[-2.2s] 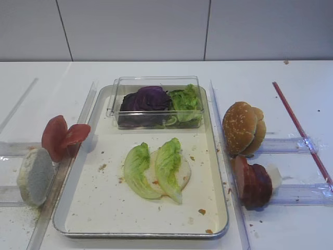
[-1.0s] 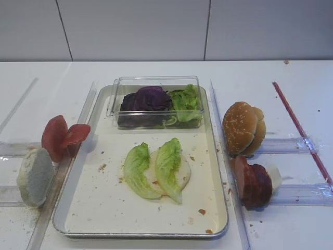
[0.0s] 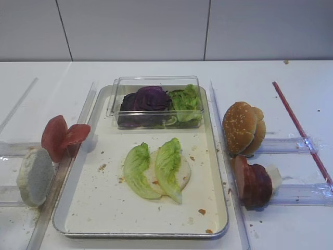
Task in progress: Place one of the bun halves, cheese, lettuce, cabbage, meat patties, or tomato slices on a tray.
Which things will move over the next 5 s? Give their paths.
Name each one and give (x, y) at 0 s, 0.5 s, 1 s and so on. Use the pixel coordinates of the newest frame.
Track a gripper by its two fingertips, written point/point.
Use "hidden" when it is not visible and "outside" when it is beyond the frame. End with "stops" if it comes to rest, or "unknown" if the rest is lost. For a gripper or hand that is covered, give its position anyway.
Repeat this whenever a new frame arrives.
red tomato slice: (75, 137) (75, 137) (75, 137) (75, 137) (75, 137) (75, 137) (74, 138) (71, 139) (74, 128) (96, 113) (118, 126)
robot's left gripper: outside outside (22, 104)/(57, 100) (56, 112)/(88, 112) (65, 128)/(94, 129) (65, 135)/(94, 138) (68, 136)/(93, 140) (72, 137)/(80, 138) (81, 117)/(84, 118) (91, 105)/(94, 105) (132, 106)/(135, 106)

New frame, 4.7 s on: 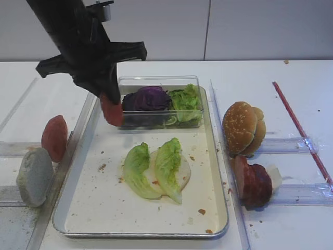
red tomato slice: (111, 108) (124, 140) (155, 157) (155, 137) (159, 137) (162, 139) (160, 144) (158, 151) (157, 159) (159, 162) (161, 164)
robot's left gripper: (115, 102)/(117, 101) (130, 131)/(133, 130) (160, 157)/(162, 156) (160, 137)/(162, 135) (180, 135)/(181, 133) (165, 142)/(167, 140) (160, 143)/(161, 141) (161, 145)/(163, 143) (158, 156)/(160, 154) (160, 160)/(161, 158) (160, 164)/(163, 158)

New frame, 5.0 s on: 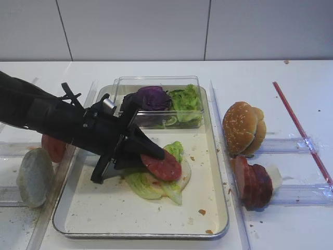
robot's left gripper: (159, 165)/(164, 158) (157, 170)/(164, 159) (157, 171)/(164, 160) (157, 165)/(164, 154) (146, 156)/(155, 147) (135, 158)/(145, 150) (110, 141)/(122, 135) (58, 121)/(73, 119) (5, 100)/(24, 100) outside outside

